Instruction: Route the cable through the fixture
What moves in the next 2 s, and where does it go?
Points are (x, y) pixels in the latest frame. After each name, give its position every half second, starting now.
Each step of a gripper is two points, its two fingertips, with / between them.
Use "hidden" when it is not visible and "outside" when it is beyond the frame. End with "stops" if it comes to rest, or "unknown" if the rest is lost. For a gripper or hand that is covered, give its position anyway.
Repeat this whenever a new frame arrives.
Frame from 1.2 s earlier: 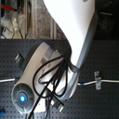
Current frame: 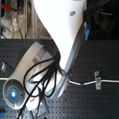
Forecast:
white cable with colored marks: (59, 79) (58, 81) (57, 83) (56, 84) (55, 84)
robot gripper: (38, 77)/(38, 80) (35, 82)/(36, 85) (32, 87)/(33, 90) (29, 89)/(31, 92) (25, 89)/(27, 92)

